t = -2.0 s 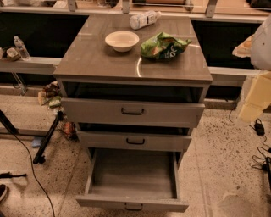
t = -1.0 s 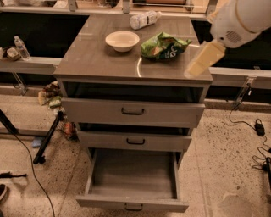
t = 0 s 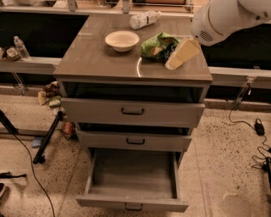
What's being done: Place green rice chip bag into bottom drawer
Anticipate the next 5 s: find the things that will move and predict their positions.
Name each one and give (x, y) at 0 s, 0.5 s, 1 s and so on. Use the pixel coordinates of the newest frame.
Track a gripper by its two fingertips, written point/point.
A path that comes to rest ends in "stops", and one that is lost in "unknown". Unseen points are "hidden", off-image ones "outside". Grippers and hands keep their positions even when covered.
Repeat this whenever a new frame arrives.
green rice chip bag: (164, 47) (164, 47) (164, 47) (164, 47) (164, 47) (164, 44) (164, 45) (168, 46) (173, 48) (173, 54) (173, 60)
robot gripper with yellow fingers: (168, 67)/(193, 9) (165, 69)/(187, 18) (163, 68)/(181, 18) (161, 63)/(178, 16) (163, 59)/(178, 19) (164, 50)/(172, 28) (166, 46)/(170, 34) (172, 45)/(175, 36) (178, 47)/(181, 37) (178, 52)/(182, 42) (178, 58)/(182, 47)

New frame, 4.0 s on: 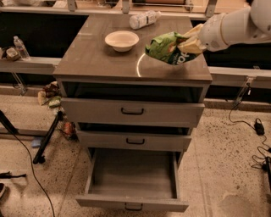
green rice chip bag: (173, 48) (173, 54) (173, 60) (171, 70) (160, 98) (150, 119) (145, 127) (141, 132) (130, 149) (128, 161) (130, 165)
robot gripper with yellow fingers: (178, 47)/(181, 37) (178, 52)/(182, 42) (178, 58)/(182, 47) (177, 68)/(182, 57) (168, 96)/(174, 86) (158, 117)/(163, 107) (153, 125)/(158, 116) (149, 131)/(154, 122) (139, 148)/(144, 140) (136, 161)/(139, 153) (137, 165)/(139, 158)

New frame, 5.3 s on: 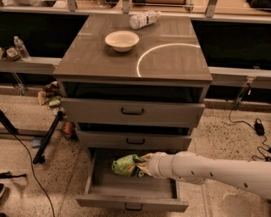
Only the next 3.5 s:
green rice chip bag: (130, 166) (133, 170) (136, 173) (138, 175) (138, 180) (138, 186) stops
robot gripper with yellow fingers: (136, 165)/(139, 158) (139, 169)/(142, 163) (142, 171)/(144, 165) (142, 173)/(145, 166) (139, 176)/(143, 167) (136, 178)/(142, 167) (134, 180)/(144, 164) (138, 177)/(148, 160)

